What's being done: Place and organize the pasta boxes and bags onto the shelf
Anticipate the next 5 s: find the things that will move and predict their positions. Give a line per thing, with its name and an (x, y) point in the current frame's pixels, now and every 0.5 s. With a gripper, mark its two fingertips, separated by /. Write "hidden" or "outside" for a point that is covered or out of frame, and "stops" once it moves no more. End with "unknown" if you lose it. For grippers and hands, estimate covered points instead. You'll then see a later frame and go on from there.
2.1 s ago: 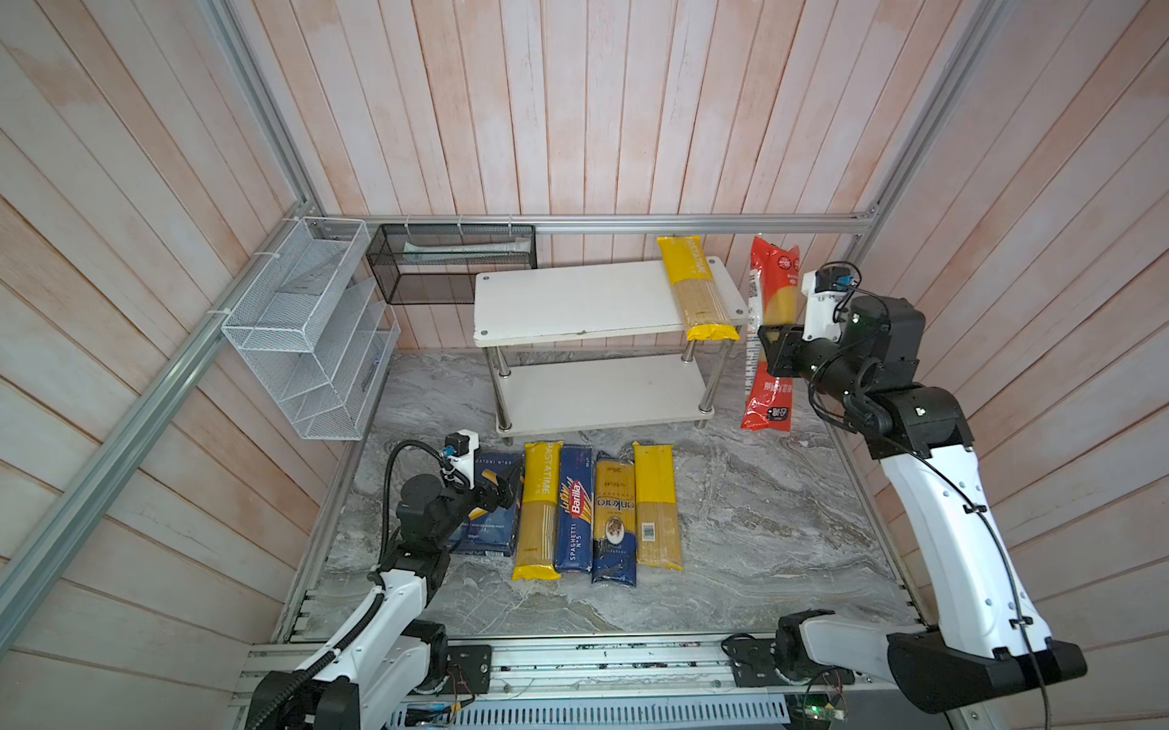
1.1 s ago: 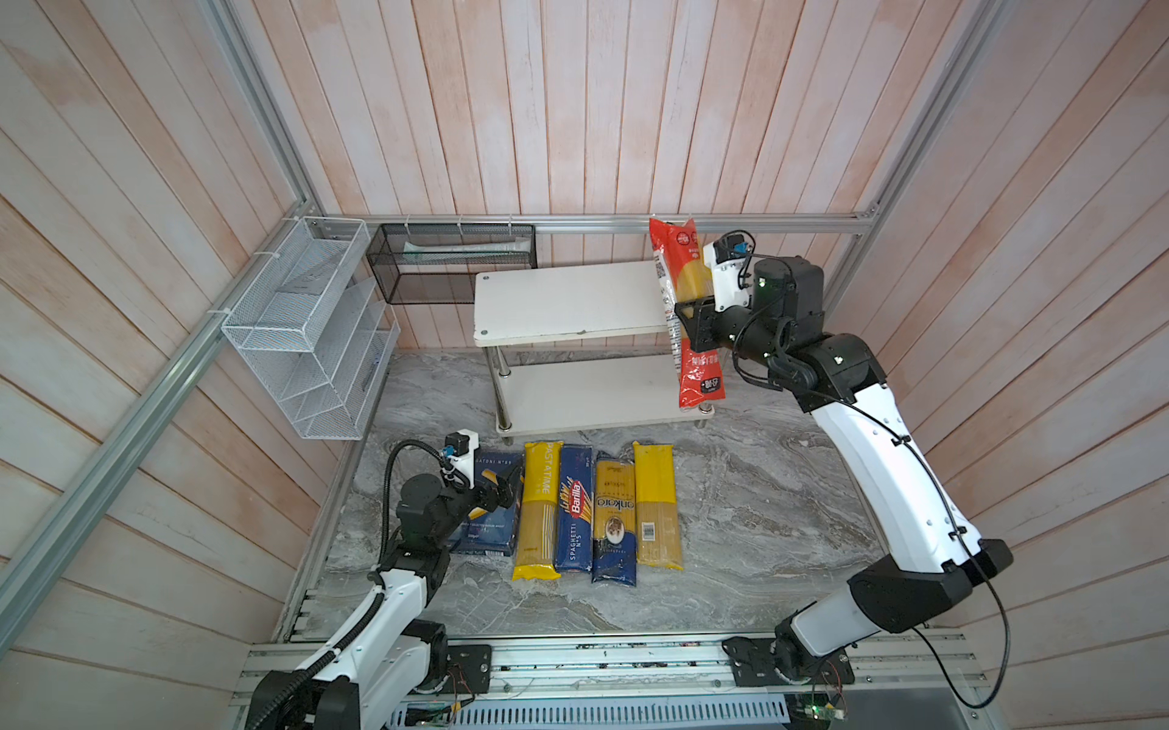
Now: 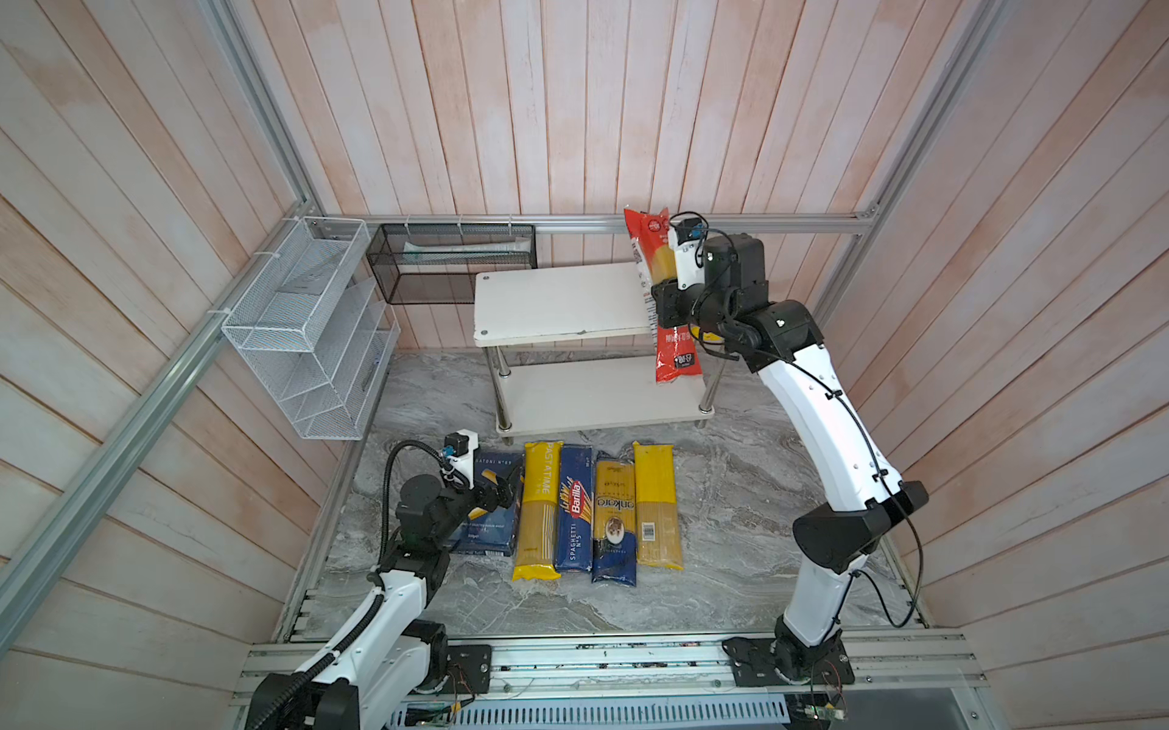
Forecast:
red spaghetti bag: (663, 296) (658, 290) (656, 276) (661, 270) (661, 271) (652, 288) stops
robot's right gripper: (651, 290)/(662, 287) (646, 284)/(656, 282) (645, 269)/(655, 268) (648, 265)/(658, 264) (650, 259)/(662, 259) (642, 264)/(662, 264) (649, 265)/(670, 263) (645, 352)/(663, 346) (648, 363)/(665, 357) (649, 349)/(665, 344) (652, 340)/(668, 336)

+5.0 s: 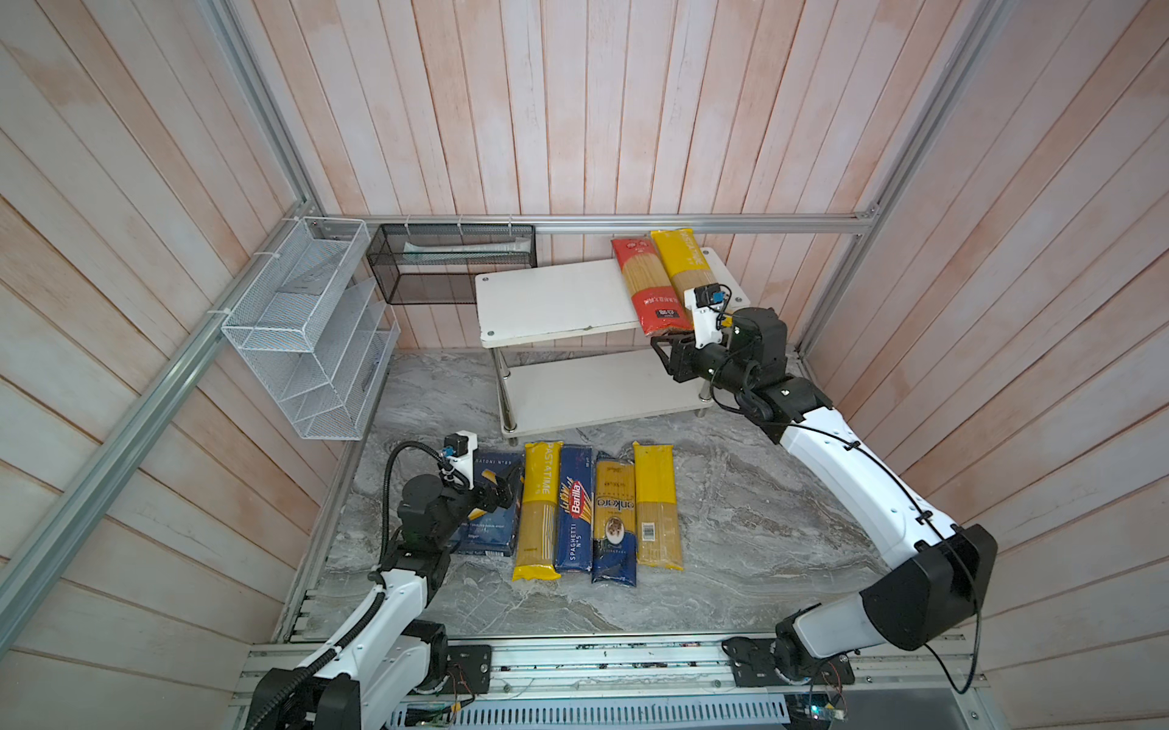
robot's right gripper: (652, 340)/(668, 336) (629, 391)/(645, 380) (633, 457)/(650, 449) (633, 469)/(655, 463) (643, 485)/(666, 482) (638, 489)/(665, 487) (639, 502)/(670, 499) (639, 502)/(671, 498) (653, 508)/(687, 503) (652, 515)/(692, 511) (652, 520)/(692, 517)

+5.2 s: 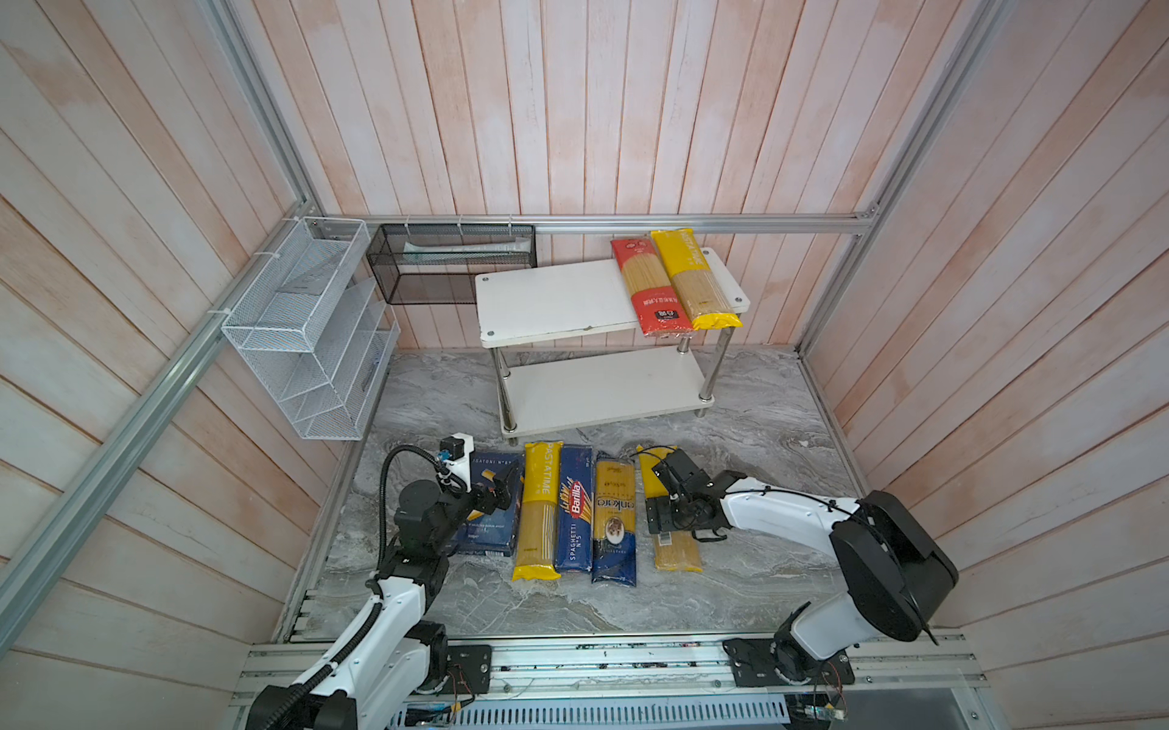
yellow spaghetti bag with barcode: (669, 507) (669, 507) (669, 507) (670, 507) (669, 501) (668, 493) (667, 485) (651, 468) (636, 451) (625, 422) (608, 380)
robot's right gripper: (652, 520)/(692, 517) (652, 516)/(685, 512) (659, 517)/(682, 516) (661, 515)/(676, 514) (661, 516)/(674, 515) (659, 509)/(672, 508) (660, 491)/(672, 489) (648, 470)/(659, 466) (634, 461)/(644, 455) (625, 434)/(635, 427) (606, 396)/(616, 389)

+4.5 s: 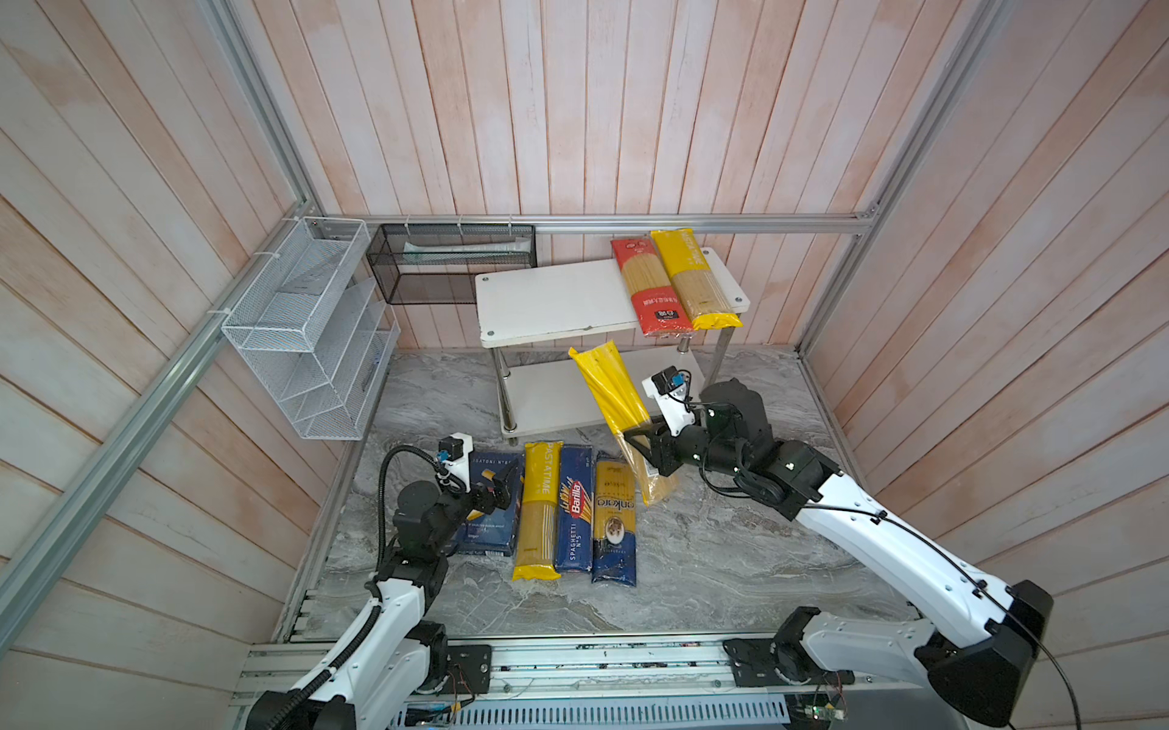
yellow spaghetti bag with barcode: (625, 422) (608, 380) (595, 335) (587, 295) (586, 285) (602, 277) (606, 268) (605, 280) (599, 297) stops
robot's right gripper: (625, 434)/(635, 427) (606, 396)/(616, 389) (592, 352)/(604, 346) (582, 312)/(594, 307) (584, 302)/(597, 297) (596, 291)/(609, 287) (601, 282)/(612, 279) (598, 282)/(614, 280) (596, 263)/(619, 259) (613, 348)/(637, 337) (607, 364)/(630, 354)

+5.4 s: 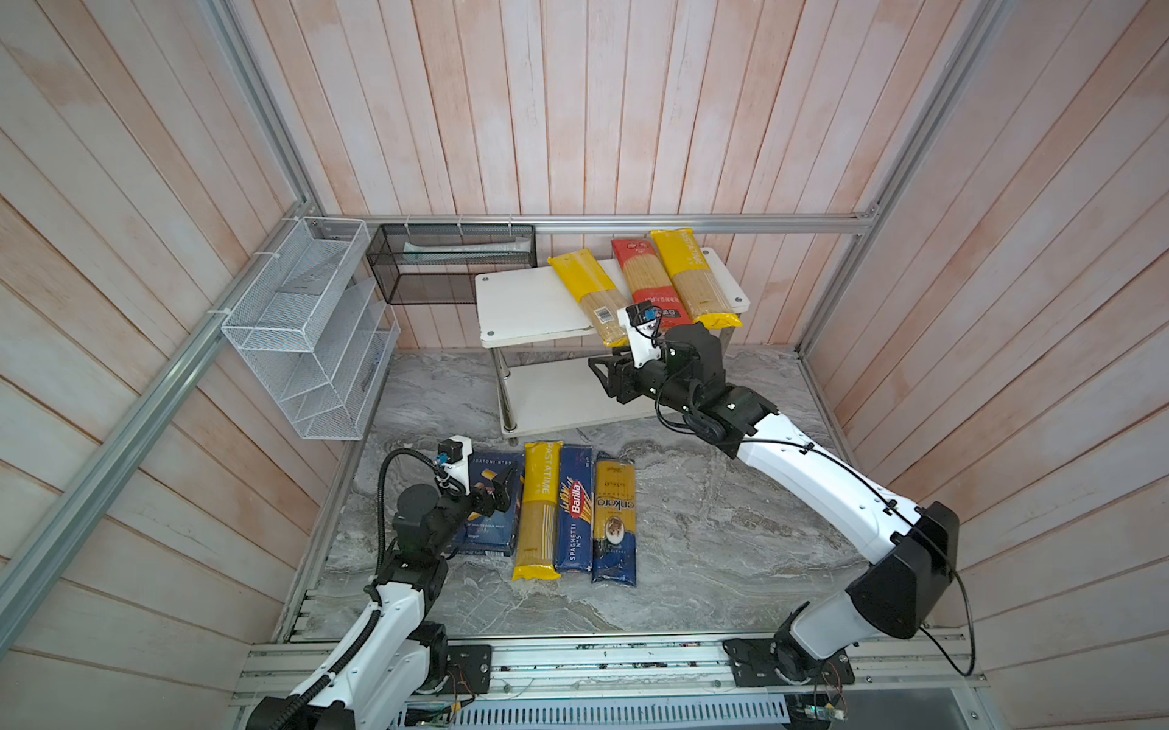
robot's right gripper: (589, 362)/(610, 352) (574, 361)/(596, 351) (578, 416)/(596, 398) (594, 446)/(615, 430) (603, 473)/(626, 462) (605, 481)/(631, 473) (609, 505)/(645, 498) (607, 523)/(643, 514) (599, 528)/(635, 519) (601, 524)/(639, 515) (612, 522)/(651, 515)

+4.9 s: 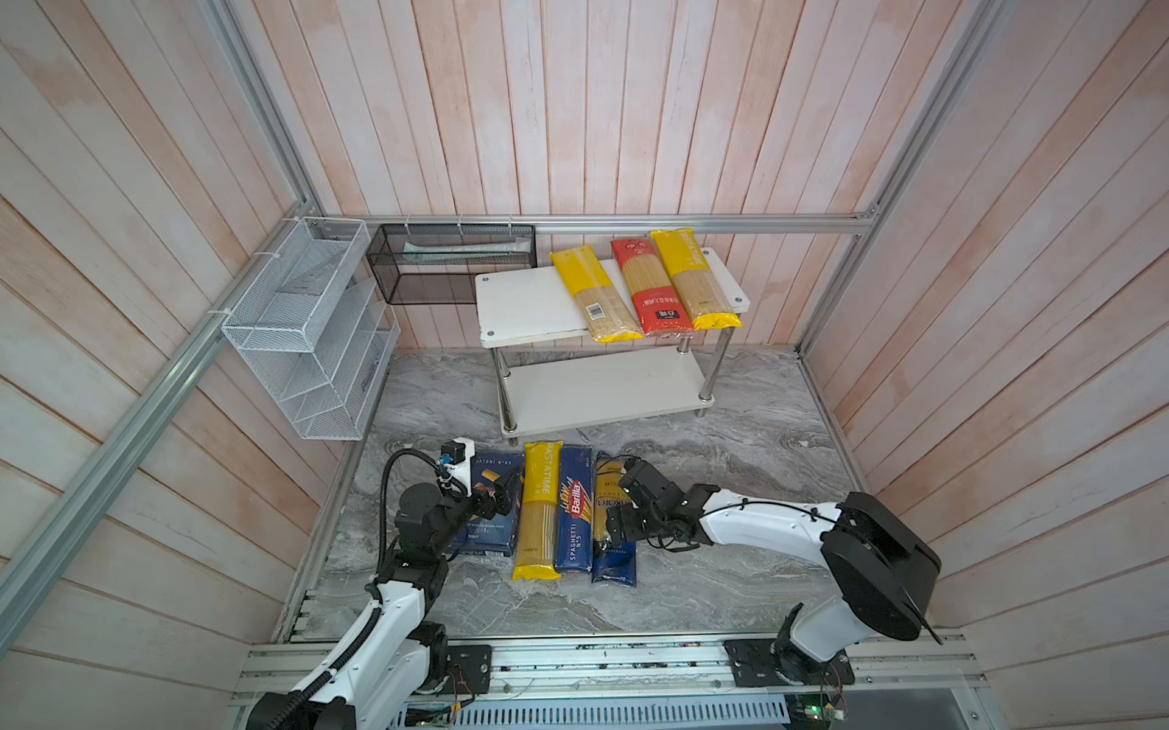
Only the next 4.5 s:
robot's left gripper: (477, 456)/(518, 468) (499, 472)/(532, 485) stops

